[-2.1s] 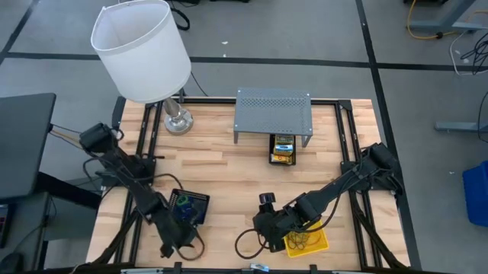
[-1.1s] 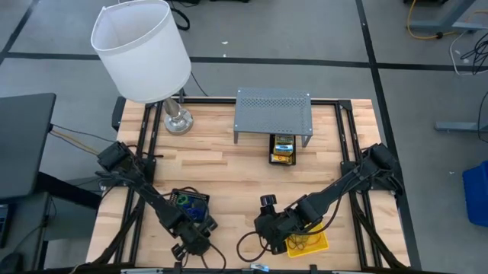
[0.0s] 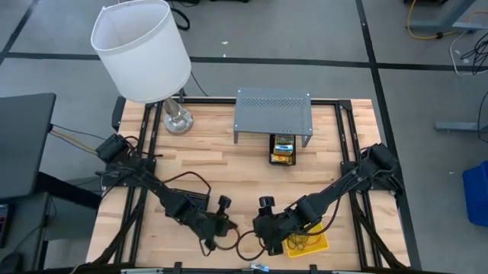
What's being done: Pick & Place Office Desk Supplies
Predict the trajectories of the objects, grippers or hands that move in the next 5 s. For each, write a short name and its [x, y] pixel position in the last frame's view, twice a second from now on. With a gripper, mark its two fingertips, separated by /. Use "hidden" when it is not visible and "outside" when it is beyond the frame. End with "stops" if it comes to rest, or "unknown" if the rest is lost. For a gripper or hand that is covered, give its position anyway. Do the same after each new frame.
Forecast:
orange rubber band: hidden [249, 211] [251, 205] [250, 209] [250, 212] [249, 215] [250, 216] [282, 227] [307, 235] hidden hidden
robot's left gripper: [237, 227]/[237, 227] [248, 209]/[248, 209] [250, 202]/[250, 202] [248, 213]/[248, 213] [241, 242]/[237, 247] [219, 208]/[216, 214] [195, 182]/[193, 187] [195, 171]/[195, 176] [197, 167]/[196, 173] stops
robot's right gripper: [256, 236]/[254, 222] [249, 224]/[250, 211] [247, 217]/[249, 206] [249, 213]/[249, 212] [250, 214]/[250, 214] [251, 217]/[251, 217] [251, 218]/[251, 218] [255, 218]/[255, 218] [290, 228]/[290, 228] [305, 238]/[305, 238] [306, 243]/[306, 236]

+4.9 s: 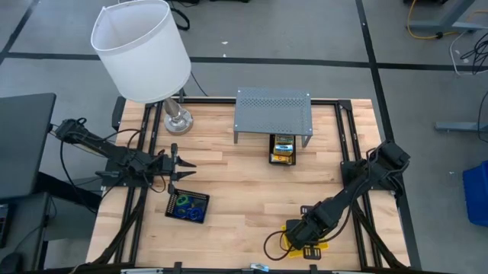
black tray of batteries: [283, 148] [283, 148] [283, 148] [283, 148] [283, 148] [283, 148] [283, 148] [284, 148] [285, 159] [287, 167] [282, 154]
robot's right gripper: [306, 241]/[306, 237] [307, 245]/[306, 234] [303, 233]/[303, 224] [281, 196]/[280, 187] [279, 174]/[279, 166] [280, 169]/[280, 161] [280, 165]/[280, 157] [283, 167]/[284, 160] [283, 176]/[283, 176] [284, 182]/[284, 182] [281, 181]/[281, 181]

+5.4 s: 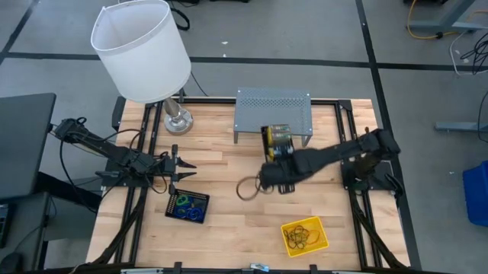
black tray of batteries: [278, 144] [272, 123] [271, 106] [287, 108] [292, 109] stops
robot's right gripper: [277, 163]/[277, 163] [267, 134]/[267, 134] [270, 123]/[270, 123] [284, 126]/[284, 126] [286, 129]/[286, 128] [288, 132]/[288, 127] [295, 132]/[295, 127] [295, 130]/[295, 130] [295, 131]/[295, 130] [294, 132]/[295, 127] [288, 137]/[288, 129]

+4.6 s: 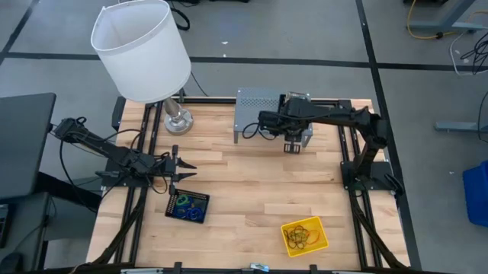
yellow plastic basket: [304, 237] [304, 237] [304, 237] [304, 237] [304, 237] [303, 237] [283, 231] [252, 212] [252, 212] [252, 212] [251, 206]
orange rubber band: [303, 235] [303, 235] [303, 235] hidden hidden [302, 235] [281, 229] [252, 211] [252, 211] [252, 211] [251, 204]
robot's right gripper: [294, 135]/[294, 128] [285, 137]/[285, 129] [265, 193]/[263, 185] [305, 232]/[303, 225] [333, 229]/[333, 228] [334, 239]/[334, 239] [307, 248]/[307, 248] [274, 226]/[274, 226] [280, 222]/[277, 218] [274, 220]/[266, 214] [266, 216]/[262, 213]

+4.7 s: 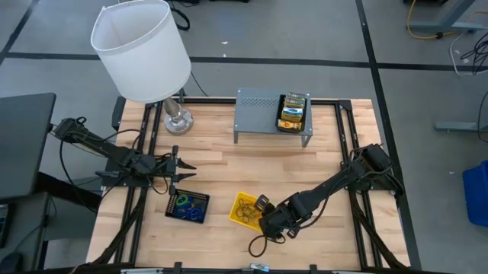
yellow plastic basket: [252, 212] [251, 201] [249, 186] [246, 154] [253, 120] [261, 114] [264, 113] stops
orange rubber band: [252, 211] [250, 200] [249, 185] [246, 154] [254, 120] hidden hidden hidden hidden hidden hidden
robot's right gripper: [271, 221]/[265, 216] [264, 213]/[262, 212] [262, 201]/[261, 200] [256, 173]/[256, 173] [258, 137]/[258, 137] [266, 129]/[266, 129] [270, 130]/[270, 130] [270, 130]/[270, 128] [269, 126]/[270, 119] [268, 133]/[267, 126] [250, 122]/[250, 122]

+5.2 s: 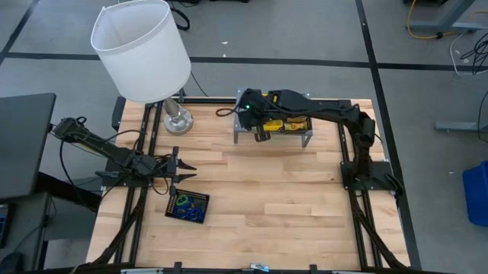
robot's left gripper: [197, 170]/[197, 175] [198, 170]/[197, 175] [198, 170]/[197, 175] [197, 170]/[197, 175] [197, 170]/[197, 175] [197, 170]/[197, 175] [197, 170]/[197, 175] [197, 170]/[197, 175] [197, 170]/[197, 175] [186, 183]/[185, 188] [170, 202]/[169, 205]
robot's right gripper: [248, 118]/[248, 118] [253, 117]/[253, 117] [252, 122]/[251, 120] [272, 130]/[270, 120] [273, 125]/[273, 116] [271, 124]/[271, 120] [271, 127]/[271, 125] [270, 131]/[269, 126] [259, 136]/[258, 126] [251, 184]/[246, 175] [263, 201]/[258, 192]

